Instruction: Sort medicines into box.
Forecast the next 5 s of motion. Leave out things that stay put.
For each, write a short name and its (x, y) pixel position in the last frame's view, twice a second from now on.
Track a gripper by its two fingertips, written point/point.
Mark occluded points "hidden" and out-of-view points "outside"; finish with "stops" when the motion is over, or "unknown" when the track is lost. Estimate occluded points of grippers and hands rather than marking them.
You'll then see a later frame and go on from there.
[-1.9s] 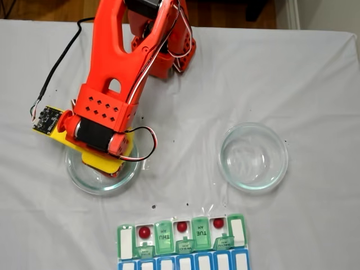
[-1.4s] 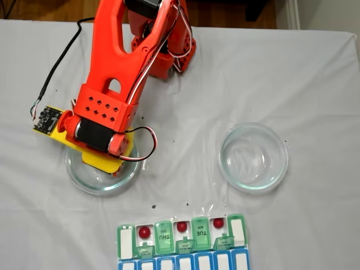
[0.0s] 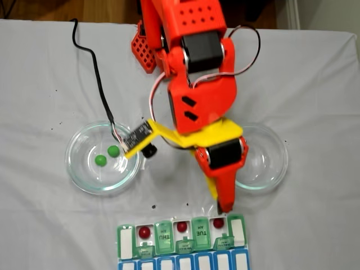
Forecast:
green pill: hidden (221, 215) (219, 216) (218, 219) (217, 224) (216, 227) (215, 229) stops
gripper: (213, 207)/(216, 211) (221, 222)/(225, 226) (219, 220)/(223, 224) (214, 224)/(217, 228) (217, 229)/(221, 233) (216, 228)/(225, 238) (204, 210)/(205, 212) (136, 171)/(136, 171) (109, 146)/(113, 153) (108, 147)/(117, 163) (107, 142)/(118, 161)

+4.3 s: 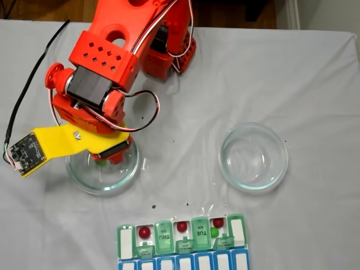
gripper: (106, 147)/(113, 159) (109, 142)/(119, 159) (105, 143)/(116, 164) (109, 142)/(119, 161) (110, 141)/(115, 151) (110, 142)/(113, 148) (112, 178)/(114, 186) (171, 214)/(173, 221) (174, 226)/(176, 232) (174, 227)/(176, 232) (175, 228)/(178, 235)

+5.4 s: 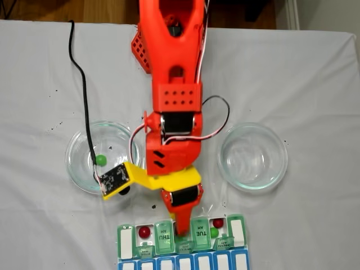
gripper: (175, 226)/(182, 240) (141, 185)/(141, 185) (89, 144)/(89, 144) (93, 130)/(89, 148) (92, 148)/(87, 163) (96, 151)/(91, 166) (100, 157)/(94, 174) (102, 159)/(96, 175) (101, 162)/(96, 178) (101, 162)/(99, 169) (106, 159)/(105, 165)

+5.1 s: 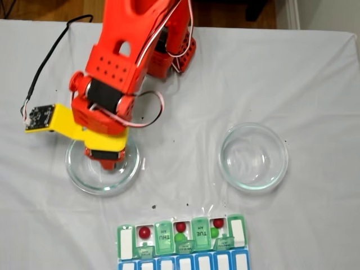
green pill: hidden hidden (137, 227) (137, 228) hidden hidden hidden (148, 242) stops
green MON AM lid: (224, 242) (224, 242) (224, 242) (224, 242) (224, 244) (224, 243) (224, 243) (224, 243) (222, 241) (221, 237) (219, 233)
gripper: (109, 156)/(108, 162) (110, 178)/(109, 184) (138, 228)/(138, 234) (143, 229)/(144, 235) (142, 232)/(145, 243) (141, 232)/(146, 251) (167, 227)/(167, 227) (241, 257)/(241, 257) (232, 250)/(232, 250) (217, 230)/(217, 230) (214, 214)/(214, 214)

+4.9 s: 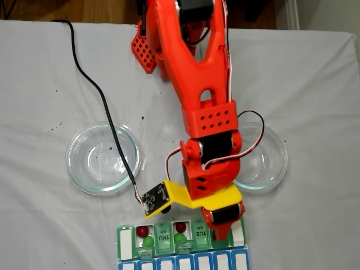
green WED AM lid: (184, 246) (184, 246) (184, 246) (184, 246) (184, 243) (183, 241) (183, 241) (183, 240) (183, 237) stops
gripper: (213, 216)/(213, 216) (214, 188)/(214, 188) (198, 230)/(198, 230) (174, 265)/(174, 265) (186, 245)/(186, 245) (171, 216)/(171, 216) (167, 238)/(167, 238) (181, 258)/(181, 258) (180, 239)/(180, 239) (180, 227)/(180, 227) (179, 222)/(179, 222)

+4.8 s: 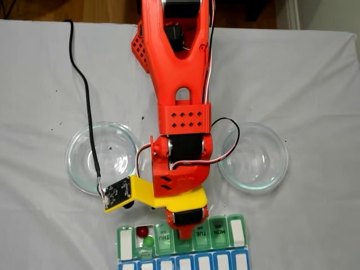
green FRI AM lid: (145, 252) (145, 252) (145, 252) (145, 248) (145, 246) (145, 247) (145, 246) (145, 242) stops
gripper: (180, 228)/(180, 228) (179, 220)/(179, 220) (155, 255)/(155, 255) (134, 257)/(134, 257) (136, 248)/(136, 248) (119, 266)/(119, 266) (143, 269)/(143, 269) (145, 245)/(145, 245) (143, 237)/(143, 237) (143, 235)/(143, 235) (150, 227)/(150, 227)

